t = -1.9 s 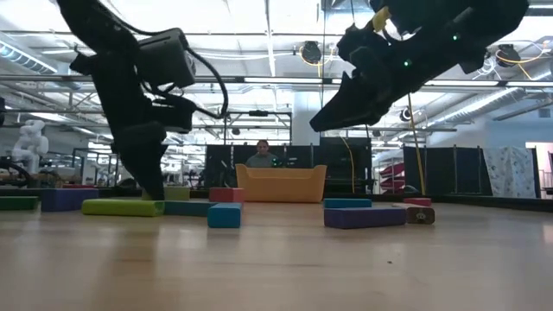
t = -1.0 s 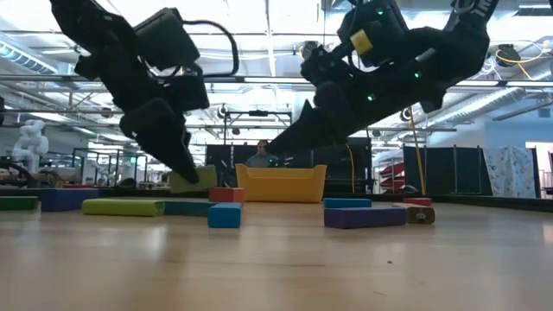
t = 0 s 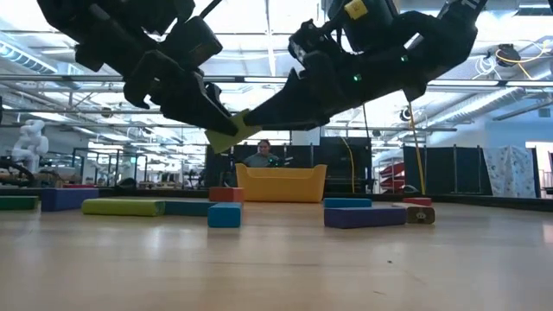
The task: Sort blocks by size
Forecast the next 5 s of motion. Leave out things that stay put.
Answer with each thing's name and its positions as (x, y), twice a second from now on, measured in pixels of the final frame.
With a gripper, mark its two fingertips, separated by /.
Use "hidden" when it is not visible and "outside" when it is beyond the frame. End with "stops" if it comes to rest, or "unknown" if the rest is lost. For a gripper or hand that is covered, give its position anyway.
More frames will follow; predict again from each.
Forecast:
olive green block: (233, 131) (250, 140) (267, 149) hidden hidden hidden hidden hidden hidden hidden hidden
robot's left gripper: (241, 131)/(235, 130) (246, 131)/(242, 130) (243, 132)/(244, 134) (240, 133)/(245, 135) (240, 134)/(247, 132) (235, 141)/(245, 134) (229, 148)/(243, 140) (223, 159)/(239, 147) (219, 167)/(240, 151) (218, 198)/(243, 189) (203, 210)/(220, 211)
robot's right gripper: (245, 120)/(250, 125) (248, 125)/(250, 127) (277, 138)/(277, 139) (390, 97)/(385, 103) (527, 51)/(512, 69) outside outside outside outside outside outside

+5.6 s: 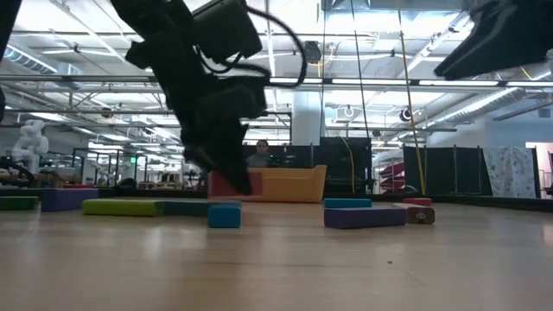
orange-red block: (235, 186) (260, 160) (284, 134) (288, 127) (286, 125) (315, 111) (350, 95) (413, 67) hidden hidden hidden
robot's left gripper: (241, 194)/(246, 192) (282, 164)/(286, 151) (299, 141)/(301, 125) (299, 140)/(300, 123) (297, 139)/(298, 121) (298, 151)/(302, 119) (292, 160)/(300, 126) (237, 148)/(249, 133) (182, 150)/(195, 154) (184, 146)/(199, 151) (184, 146)/(199, 151)
robot's right gripper: (442, 79)/(436, 75) (396, 78)/(385, 74) (340, 109)/(329, 96) (304, 146)/(288, 117) (297, 137)/(288, 120) (304, 146)/(296, 131) (341, 122)/(331, 113) (430, 68)/(412, 76) outside outside outside

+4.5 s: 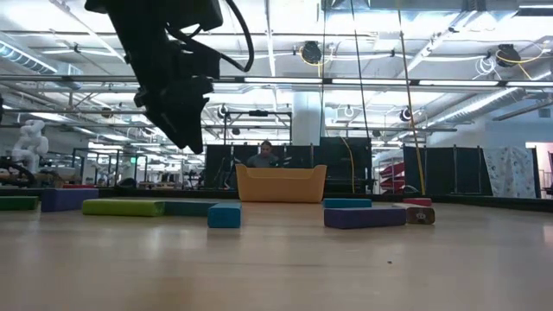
thick red block: (79, 192) (79, 192) (79, 192) (79, 192) (79, 192) (79, 192) (79, 192) (79, 192) (79, 192) (95, 184) (161, 171)
robot's left gripper: (184, 146)/(199, 151) (184, 146)/(199, 151) (185, 144)/(201, 151) (183, 145)/(198, 151) (137, 143)/(148, 158) (103, 153)/(85, 169) (93, 172)/(58, 180) (95, 184)/(58, 193) (92, 194)/(57, 204) (104, 185)/(90, 191) (169, 164)/(167, 169)
robot's right gripper: outside outside outside outside outside (506, 58)/(489, 72) (505, 63)/(485, 77) (505, 65)/(485, 78) (505, 62)/(484, 76) (494, 61)/(476, 74) (437, 95)/(433, 101)

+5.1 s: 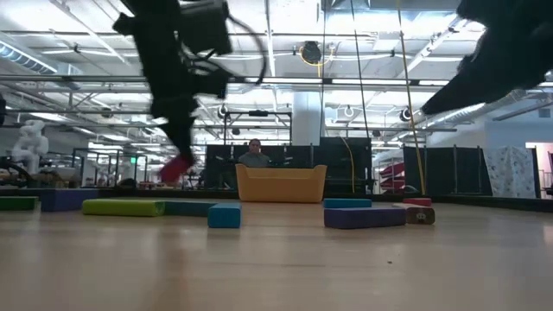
thick red block: (176, 168) (231, 119) (286, 69) (313, 57) (321, 69) (349, 89) (445, 91) (512, 92) hidden hidden hidden
robot's left gripper: (193, 160)/(193, 163) (293, 84)/(298, 75) (309, 44)/(312, 30) (321, 44)/(325, 29) (324, 54)/(328, 39) (320, 68)/(326, 44) (306, 95)/(316, 79) (290, 117)/(300, 107) (287, 118)/(297, 112) (286, 119)/(297, 114) (285, 121)/(296, 117)
robot's right gripper: (427, 107)/(423, 111) (348, 93)/(351, 104) (314, 53)/(316, 76) (308, 43)/(306, 64) (310, 63)/(309, 74) (327, 98)/(326, 109) (426, 101)/(421, 115) outside outside outside outside

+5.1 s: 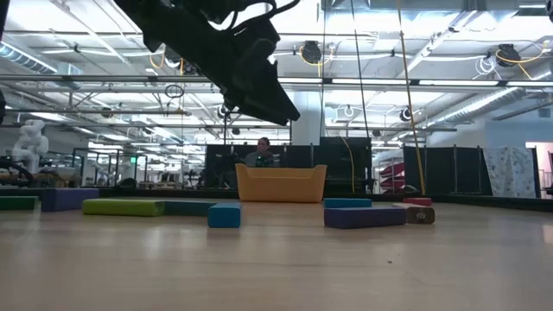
thin red block: (417, 203) (417, 203) (417, 203) (417, 203) (417, 203) (417, 203) (417, 203) (417, 203) (417, 203) (419, 202) (382, 173)
robot's left gripper: (285, 121)/(296, 117) (285, 121)/(296, 117) (284, 121)/(297, 117) (286, 119)/(299, 114) (286, 119)/(299, 114) (289, 141)/(302, 140) (291, 155)/(304, 157) (286, 161)/(298, 165) (283, 164)/(296, 167) (283, 164)/(295, 167) (277, 168)/(289, 173)
robot's right gripper: outside outside outside outside (457, 18)/(442, 50) (410, 115)/(406, 117) (416, 178)/(405, 172) (427, 197)/(413, 192) (421, 203)/(408, 198) (417, 208)/(407, 204) (379, 184)/(377, 184)

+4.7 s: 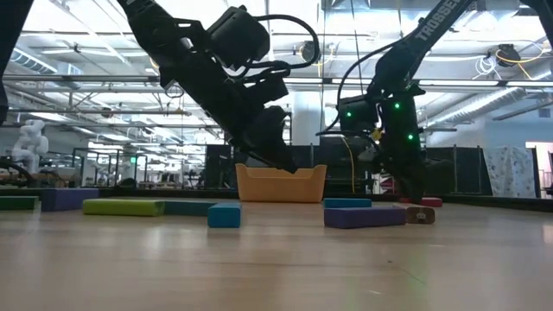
thin red block: (421, 202) (356, 153) (328, 113) (312, 90) (300, 89) (240, 93) (88, 69) hidden hidden hidden hidden
robot's left gripper: (281, 166)/(293, 170) (278, 168)/(290, 173) (308, 132)/(325, 126) (320, 112)/(335, 103) (322, 113)/(328, 109) (241, 129)/(245, 126) (64, 104)/(61, 94) outside outside outside outside
robot's right gripper: (415, 207)/(410, 205) (347, 146)/(346, 148) (311, 78)/(308, 82) (305, 71)/(302, 75) (306, 68)/(302, 75) (304, 63)/(303, 70) (304, 83)/(304, 88) (286, 105)/(286, 110) (246, 112)/(248, 118) stops

